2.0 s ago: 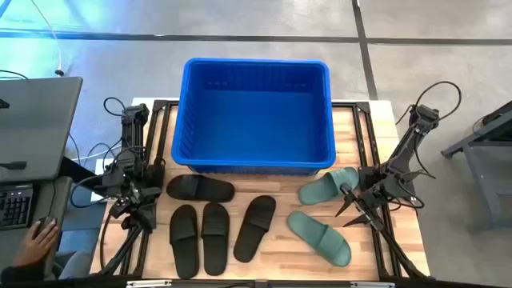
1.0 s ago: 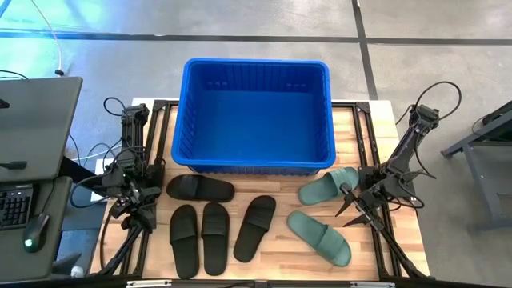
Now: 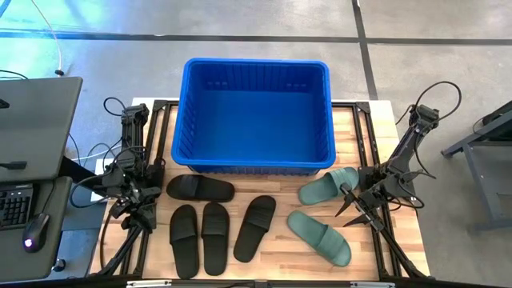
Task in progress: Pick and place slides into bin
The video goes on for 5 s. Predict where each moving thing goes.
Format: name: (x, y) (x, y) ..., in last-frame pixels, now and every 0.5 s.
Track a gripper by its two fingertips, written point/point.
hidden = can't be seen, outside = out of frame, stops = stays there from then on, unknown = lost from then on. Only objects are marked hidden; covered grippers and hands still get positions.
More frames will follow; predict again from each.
left gripper: (150, 233)/(155, 228) (150, 233)/(155, 228) (150, 233)/(155, 228) (150, 233)/(155, 228) (168, 216)/(171, 209) (172, 202)/(174, 194) (172, 198)/(174, 192) (174, 180)/(177, 170) (158, 193)/(163, 187) (158, 196)/(162, 188) (162, 194)/(165, 185)
right gripper: (335, 216)/(343, 226) (335, 216)/(343, 226) (335, 216)/(343, 226) (335, 216)/(343, 226) (335, 216)/(343, 226) (335, 216)/(343, 226) (335, 216)/(343, 226) (335, 216)/(343, 226) (334, 215)/(342, 226) (338, 202)/(345, 214) (329, 211)/(335, 225)

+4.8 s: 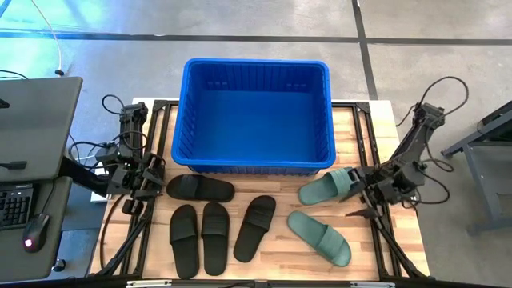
green slide sandal: (329, 186) (329, 186) (329, 186) (329, 186) (329, 186) (328, 186) (328, 186) (324, 189) (312, 195) (288, 205) (273, 201)
right gripper: (338, 202)/(345, 215) (314, 226)/(319, 239) (303, 218)/(314, 231) (308, 209)/(320, 222) (312, 200)/(324, 214) (316, 194)/(324, 207) (320, 194)/(323, 202) (316, 198)/(318, 203) (306, 205)/(308, 209) (283, 218)/(284, 222) (272, 224)/(271, 228)

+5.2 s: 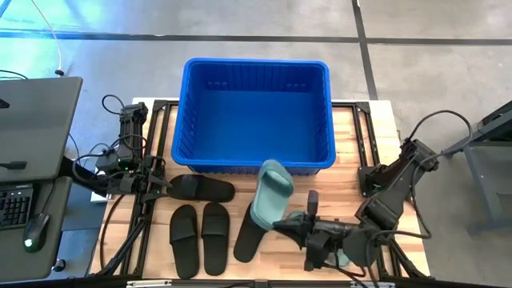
green slide sandal: (272, 194) (280, 163) (287, 136) (303, 124) (307, 122) stops
green slide sandal: (320, 238) (320, 238) (320, 238) (320, 238) (320, 238) (320, 238) (320, 238) (320, 239) (318, 241) (304, 248) (282, 227)
right gripper: (273, 223)/(272, 228) (281, 177)/(281, 182) (287, 146)/(288, 151) (293, 139)/(295, 153) (301, 182)/(306, 197) (304, 215)/(312, 229) (302, 216)/(310, 229) (300, 219)/(307, 230) (299, 230)/(303, 234) (293, 236)/(297, 240) (283, 216)/(285, 220)

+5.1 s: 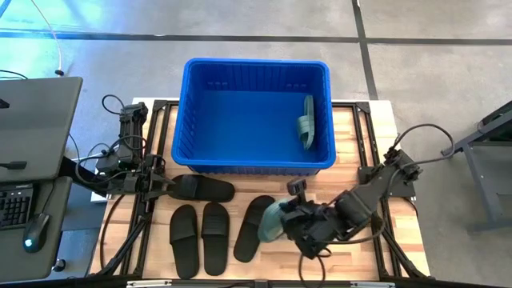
green slide sandal: (278, 222) (280, 162) (289, 122) (285, 103) (258, 129) stops
left gripper: (174, 193)/(176, 184) (174, 193)/(176, 184) (174, 193)/(176, 184) (174, 193)/(176, 184) (174, 193)/(177, 184) (174, 193)/(177, 184) (179, 191)/(181, 183) (179, 194)/(183, 186) (174, 205)/(178, 196) (166, 219)/(170, 209) (172, 224)/(175, 210)
right gripper: (281, 210)/(282, 215) (288, 149)/(287, 152) (293, 108)/(290, 110) (294, 100)/(286, 102) (287, 108)/(274, 109) (272, 119)/(258, 120) (268, 129)/(255, 134) (265, 138)/(254, 146) (264, 142)/(254, 151) stops

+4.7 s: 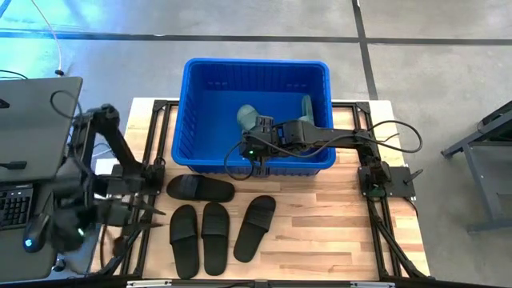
black slide sandal: (215, 238) (215, 238) (215, 238) (215, 238) (215, 238) (215, 239) (215, 239) (215, 239) (215, 239) (215, 239) (217, 250)
left gripper: (162, 225)/(166, 214) (178, 223)/(181, 206) (190, 215)/(192, 198) (198, 209)/(199, 192) (200, 206)/(201, 189) (200, 205)/(201, 190) (199, 203)/(200, 192) (199, 202)/(199, 193) (198, 200)/(199, 195) (198, 200)/(198, 195) (194, 207)/(196, 202)

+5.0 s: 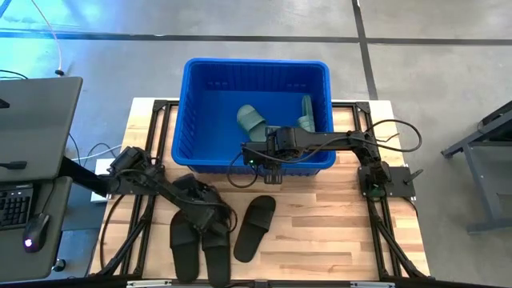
black slide sandal: (195, 194) (204, 218) (223, 237) (240, 140) (272, 113) (258, 117) (256, 120) stops
left gripper: (194, 207)/(196, 202) (196, 224)/(199, 220) (211, 234)/(212, 228) (229, 142)/(230, 137) (262, 115)/(262, 110) (249, 120)/(248, 114) (244, 123)/(244, 109) (238, 147)/(239, 129) (228, 204)/(233, 187) (218, 246)/(228, 230) (232, 248)/(242, 233)
right gripper: (270, 148)/(260, 158) (274, 149)/(264, 158) (280, 172)/(273, 183) (283, 192)/(282, 207) (283, 197)/(283, 212) (283, 196)/(283, 211) (283, 196)/(283, 211) (284, 199)/(284, 214) (286, 208)/(287, 223) (287, 225)/(288, 240) (284, 223)/(286, 238)

